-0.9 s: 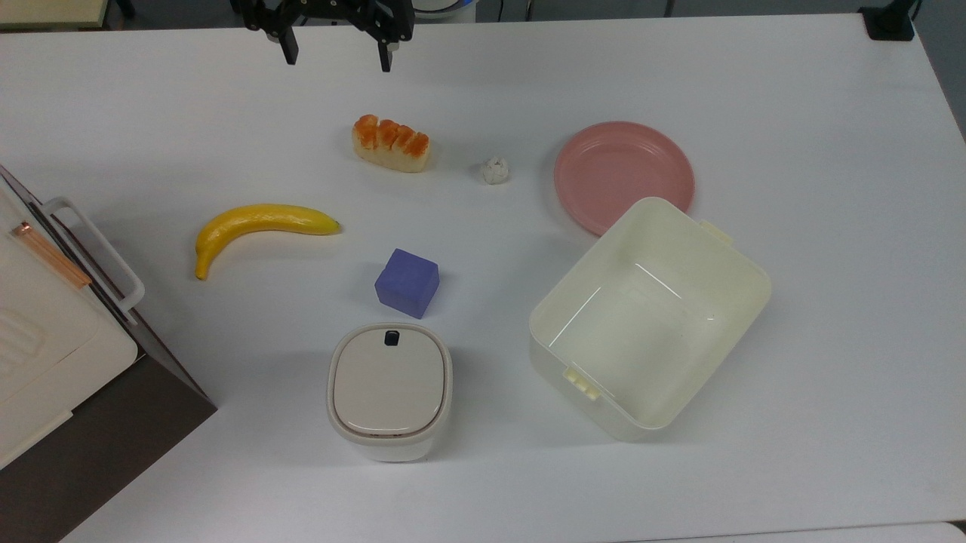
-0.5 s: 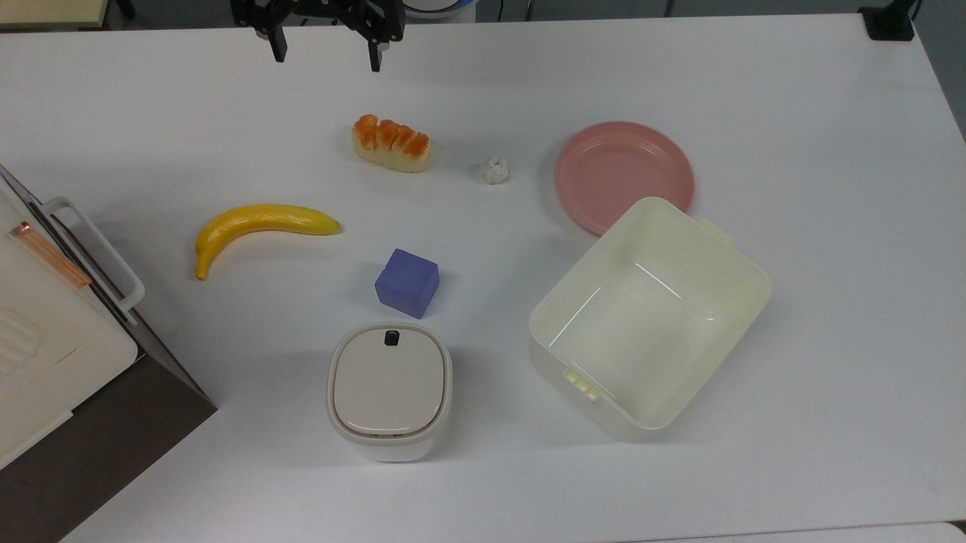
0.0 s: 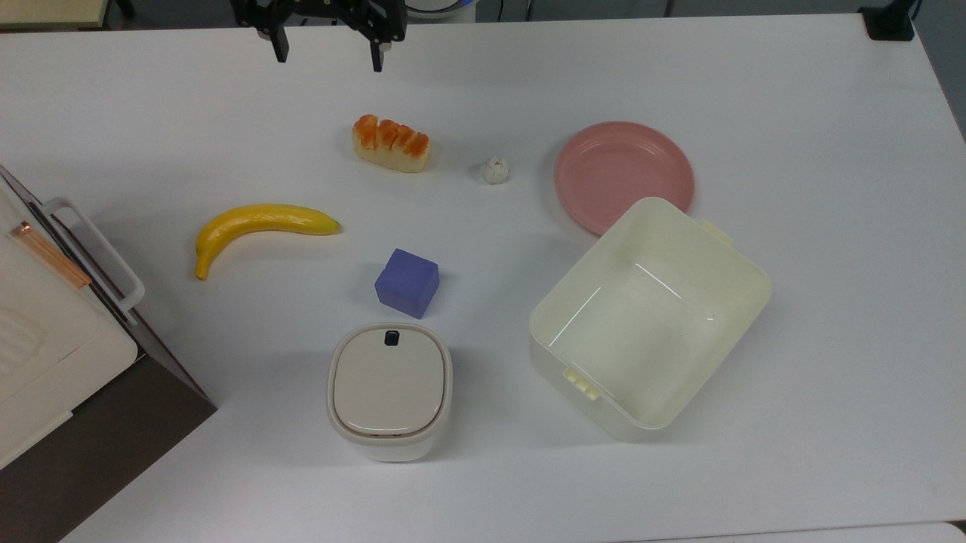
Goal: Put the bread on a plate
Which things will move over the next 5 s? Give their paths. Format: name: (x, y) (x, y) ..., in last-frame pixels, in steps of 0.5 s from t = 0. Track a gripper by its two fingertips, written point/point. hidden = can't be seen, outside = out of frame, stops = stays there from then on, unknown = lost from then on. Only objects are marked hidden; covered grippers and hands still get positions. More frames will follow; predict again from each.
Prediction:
gripper: (288, 55)/(375, 64) (345, 76)/(428, 79) (375, 86)/(455, 86) (372, 81)/(452, 82) (370, 77)/(447, 74) (379, 88)/(446, 78) (379, 143)/(426, 122) (389, 157)/(427, 130) (387, 154)/(420, 128) (395, 148)/(401, 141) (410, 147)/(414, 144)

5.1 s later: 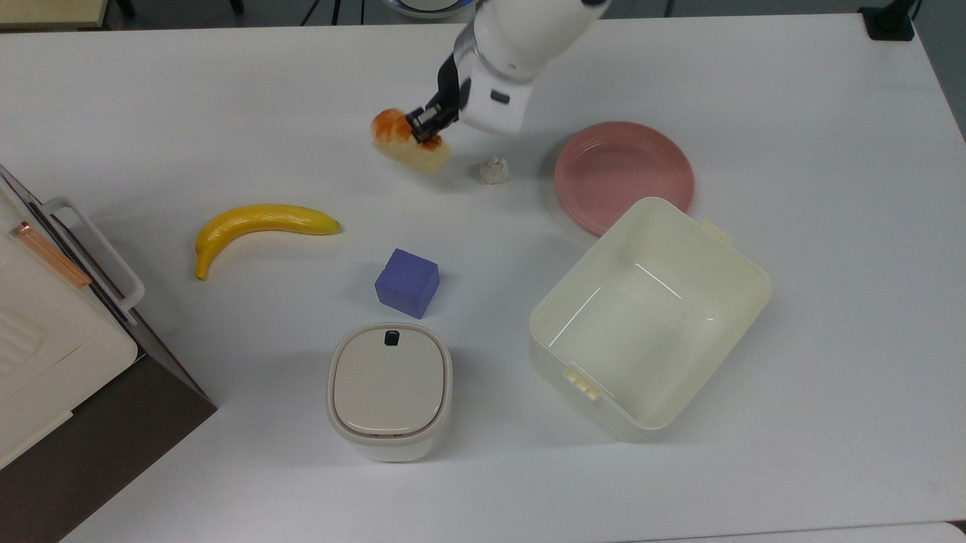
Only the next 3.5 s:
bread roll with orange top: (411, 140) (495, 116) (622, 119) (634, 162) (626, 184) stops
gripper: (418, 138)/(423, 136) (495, 105)/(502, 104) (631, 107)/(637, 107) (628, 167)/(644, 167) (610, 155)/(669, 158) (542, 118)/(593, 106) (389, 86)/(466, 80) (310, 55)/(398, 68)

